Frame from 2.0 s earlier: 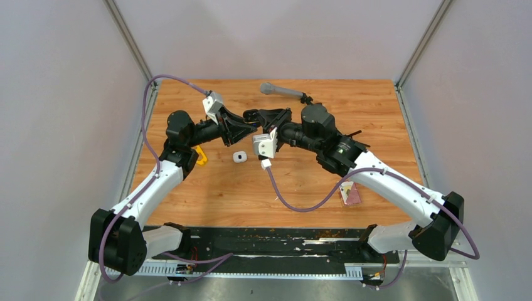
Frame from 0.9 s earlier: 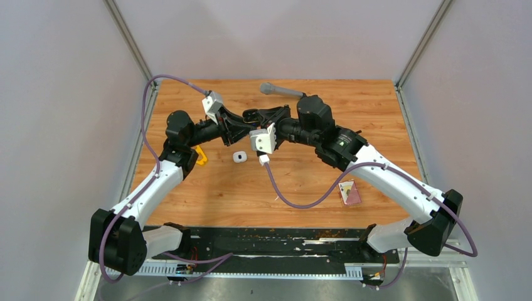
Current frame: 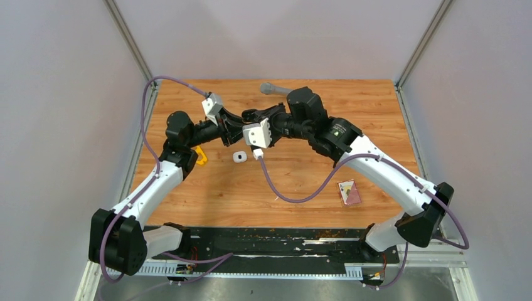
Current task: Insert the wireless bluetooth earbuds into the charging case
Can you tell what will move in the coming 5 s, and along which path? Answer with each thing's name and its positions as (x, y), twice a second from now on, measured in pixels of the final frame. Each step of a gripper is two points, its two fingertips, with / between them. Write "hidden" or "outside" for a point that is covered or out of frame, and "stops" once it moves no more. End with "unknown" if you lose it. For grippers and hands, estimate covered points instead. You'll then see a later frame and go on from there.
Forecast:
black charging case: (249, 116) (249, 117) (248, 116) (247, 116) (246, 122) (249, 126) (254, 128) (258, 129) (244, 120) (230, 113) (228, 112)
black earbud: hidden hidden hidden hidden (283, 132) (277, 131) (278, 147) (279, 157) (269, 146) stops
robot's left gripper: (254, 123)/(256, 127) (253, 124)/(255, 128) (252, 123)/(254, 127) (250, 122)/(252, 126) (247, 126)/(250, 130) (253, 133)/(255, 136) (259, 137)/(261, 141) (261, 135)/(263, 139) (245, 124)/(248, 128) (232, 119)/(235, 122) (230, 118)/(233, 121)
robot's right gripper: (256, 118)/(255, 114) (255, 118)/(255, 115) (260, 118)/(259, 104) (273, 119)/(275, 104) (287, 130)/(292, 119) (278, 126)/(282, 116) (270, 125)/(274, 117) (263, 132)/(267, 124) (287, 136)/(290, 130) (279, 146)/(280, 142) (268, 145)/(275, 140)

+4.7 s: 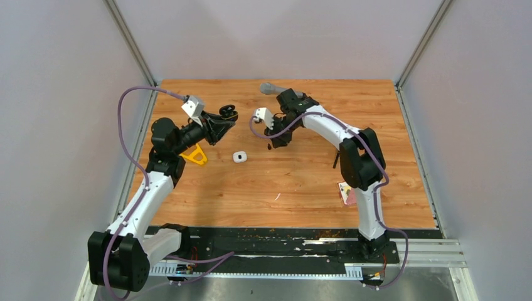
black earbud: (269, 146) (269, 146) (271, 146) (278, 154) (285, 170) (285, 173) (285, 173) (285, 173) hidden hidden hidden
robot's right gripper: (275, 147)/(276, 143) (270, 147)/(276, 144) (268, 145)/(273, 143) (274, 149)/(275, 148) (284, 170)/(284, 168) (284, 163)/(286, 158) (295, 174)/(293, 166) (293, 174)/(290, 167) (288, 175)/(285, 169) (286, 176)/(283, 171) (287, 177)/(285, 173)

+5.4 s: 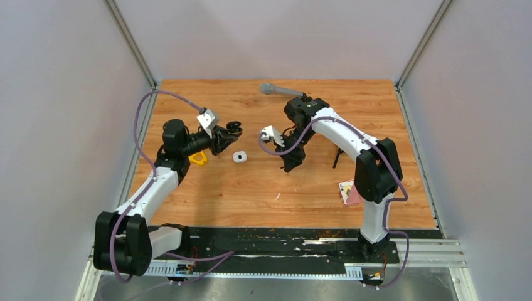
black charging case: (234, 128) (247, 145) (258, 157) (263, 158) (267, 159) (268, 162) (269, 163) (270, 162) (271, 162) stops
black earbud: (283, 168) (279, 163) (277, 159) hidden hidden hidden hidden hidden hidden hidden hidden
robot's left gripper: (235, 133)/(237, 137) (248, 157)/(249, 162) (259, 158)/(261, 163) (265, 161)/(267, 166) (268, 160)/(269, 165) stops
robot's right gripper: (286, 171)/(285, 168) (280, 160)/(281, 157) (279, 160)/(281, 159) (277, 160)/(279, 159) (276, 162)/(278, 161) (276, 163)/(279, 162) (277, 164)/(279, 163) (277, 164)/(280, 162) (275, 162)/(281, 159) (273, 158)/(282, 152) (288, 166)/(285, 145)

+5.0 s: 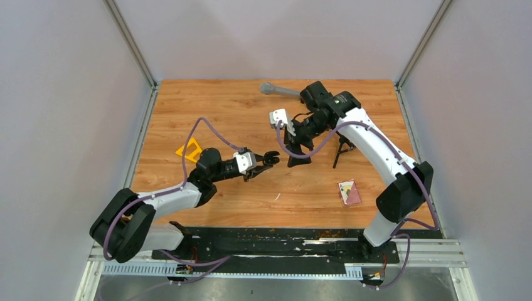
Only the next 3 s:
robot's left gripper: (272, 160)/(273, 165) (271, 155)/(273, 160) (267, 160)/(269, 164) (275, 164)/(277, 167) (273, 168)/(276, 170) (265, 163)/(272, 166) (219, 91)/(241, 104)
robot's right gripper: (288, 166)/(284, 145) (275, 171)/(267, 145) (292, 151)/(300, 126) (301, 154)/(315, 137) (302, 154)/(316, 136) (304, 155)/(318, 137) (315, 89)/(339, 74)

